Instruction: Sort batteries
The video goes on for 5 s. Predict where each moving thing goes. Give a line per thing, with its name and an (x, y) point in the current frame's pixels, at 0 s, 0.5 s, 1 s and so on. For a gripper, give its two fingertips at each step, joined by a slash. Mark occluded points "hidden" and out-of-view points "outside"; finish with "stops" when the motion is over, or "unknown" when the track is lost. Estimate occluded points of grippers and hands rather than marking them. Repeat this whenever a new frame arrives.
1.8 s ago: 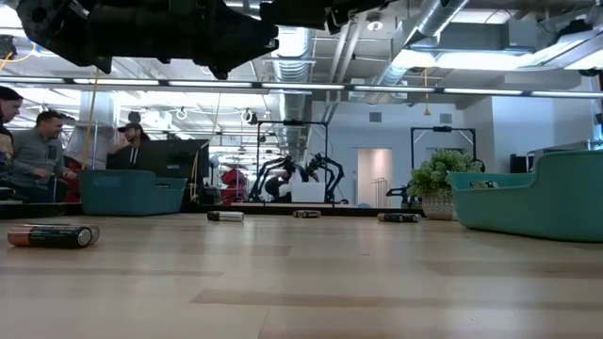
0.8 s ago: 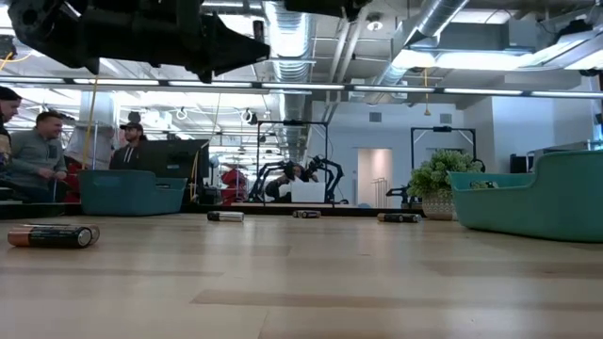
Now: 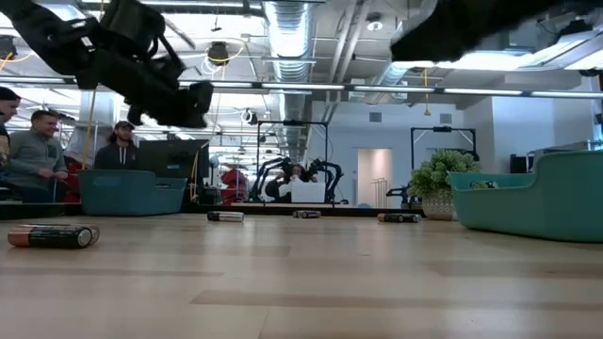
copper and black battery: (50, 236) (50, 236) (50, 236) (50, 236) (50, 236) (50, 236) (54, 236) (68, 235) (71, 234) stops
copper and black battery: (58, 234) (58, 234) (58, 234) (58, 234) (58, 234) (58, 234) (62, 234) (77, 232) stops
robot's left gripper: (203, 125)/(206, 124) (162, 158)/(168, 158) (174, 160)/(189, 159) (207, 146)/(206, 144) (170, 161)/(156, 152) (90, 161)/(59, 145) (78, 230)/(42, 227) (84, 230)/(50, 229) (100, 214)/(75, 215) (97, 216)/(70, 215) (96, 223)/(70, 224)
robot's right gripper: (389, 51)/(392, 61) (421, 71)/(422, 79) (421, 73)/(421, 79) (413, 78)/(416, 81) stops

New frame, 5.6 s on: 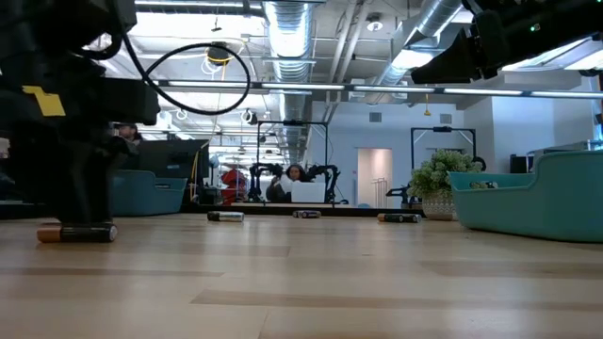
copper and black battery: (79, 232) (142, 230) (177, 228) (208, 227) (215, 227) (227, 224) (264, 209) (347, 117) (390, 95) (465, 121) (503, 147)
robot's left gripper: (104, 229)/(84, 233) (122, 224)/(109, 227) (185, 202)/(151, 212) (217, 229)/(185, 239) (221, 250)/(202, 254) (217, 251)/(212, 253) (266, 215)/(262, 216) (352, 121)/(352, 120) (393, 95)/(395, 93) (483, 109)/(486, 107) (504, 153)/(519, 147)
robot's right gripper: (410, 77)/(413, 81) (410, 77)/(413, 80) (410, 78)/(413, 81) (410, 77)/(413, 80) (410, 77)/(413, 80) (410, 77)/(413, 80) (409, 77)/(413, 79) (410, 14)/(411, 21) outside outside outside

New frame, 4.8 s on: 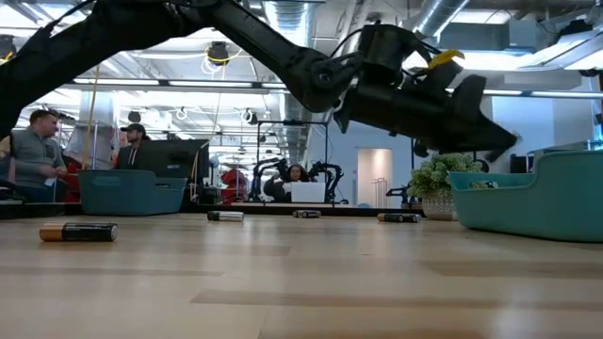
silver and black battery: (225, 217) (225, 217) (225, 217) (225, 217) (225, 217) (225, 217) (225, 217) (227, 217) (224, 216) (220, 215) (196, 172)
robot's left gripper: (508, 140)/(516, 137) (491, 122)/(507, 114) (393, 78)/(399, 73) (270, 44)/(274, 38) (212, 55)/(214, 49) (191, 54)/(191, 48) (189, 57)/(190, 50) (189, 58)/(189, 52) (189, 58)/(189, 52) (188, 63)/(189, 57) (185, 73)/(187, 67)
robot's right gripper: outside outside outside outside (239, 61)/(248, 71) (211, 166)/(222, 169) (216, 211)/(228, 210) (224, 219)/(235, 217) (232, 221)/(237, 219) (225, 218)/(226, 218) (205, 184)/(206, 184)

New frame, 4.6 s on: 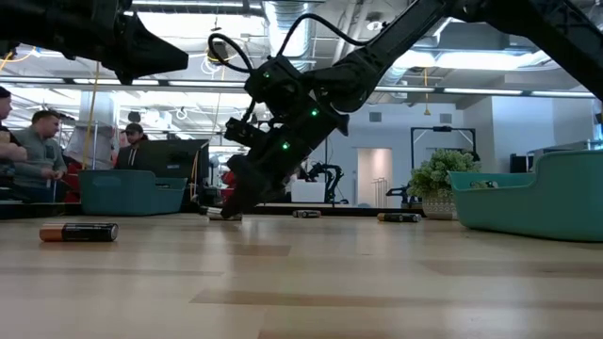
silver and black battery: (218, 213) (190, 162) (197, 121) (183, 138) (172, 149) (170, 142) (167, 141) (167, 143) (169, 144) stops
robot's left gripper: (188, 64)/(189, 58) (185, 69)/(187, 63) (176, 60)/(179, 54) (168, 75)/(174, 71) (151, 94)/(161, 92) (147, 105)/(157, 104) (153, 118)/(164, 118) (151, 137)/(161, 136) (153, 135)/(164, 133) (160, 139)/(169, 134) (162, 137)/(169, 133)
robot's right gripper: (223, 216)/(224, 215) (198, 166)/(199, 166) (201, 123)/(202, 124) (183, 138)/(184, 139) (172, 146)/(173, 147) stops

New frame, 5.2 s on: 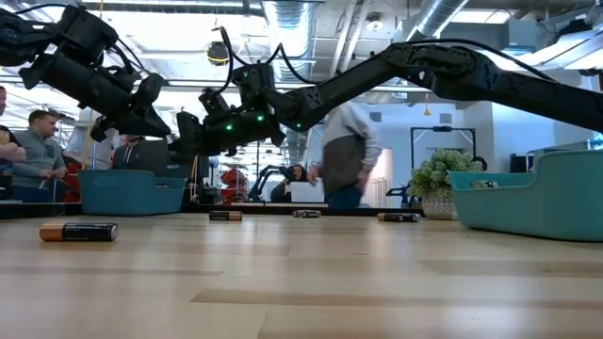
silver and black battery: (171, 147) (173, 149) (171, 149) (159, 150) hidden hidden hidden hidden hidden hidden hidden
robot's left gripper: (166, 137)/(169, 135) (171, 136)/(174, 135) (168, 136)/(171, 134) (157, 144)/(160, 144) (146, 151)/(159, 148) (151, 135)/(162, 131) (172, 124)/(179, 119) (189, 111)/(189, 104) (150, 138)/(131, 128) (100, 175)/(69, 162) (79, 234)/(43, 228)
robot's right gripper: (169, 143)/(170, 143) (169, 143)/(170, 144) (167, 144)/(171, 145) (158, 147)/(167, 150) (154, 155)/(164, 158) (170, 111)/(178, 114) (255, 104)/(260, 108) (244, 138)/(247, 139) (247, 152)/(250, 152) (258, 141)/(261, 141) (263, 147)/(266, 147)

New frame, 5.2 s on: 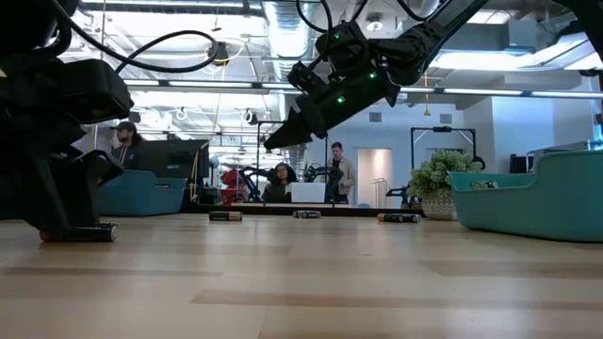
copper and black battery: (79, 233) (89, 232) (163, 197) (264, 154) (393, 135) (472, 149) (497, 164) hidden hidden hidden hidden
robot's left gripper: (83, 253)/(52, 253) (84, 260)/(78, 261) (160, 219)/(157, 220) (261, 141)/(260, 140) (407, 120)/(408, 119) (502, 159)/(504, 158) (496, 161)/(509, 158) (447, 115)/(455, 109) (341, 94)/(345, 89) (266, 86)/(270, 82) (252, 101)/(256, 98)
robot's right gripper: (262, 146)/(265, 147) (266, 99)/(268, 102) (311, 14)/(311, 19) outside outside outside outside outside (373, 43)/(373, 46) (368, 158)/(371, 159) (379, 205)/(382, 203)

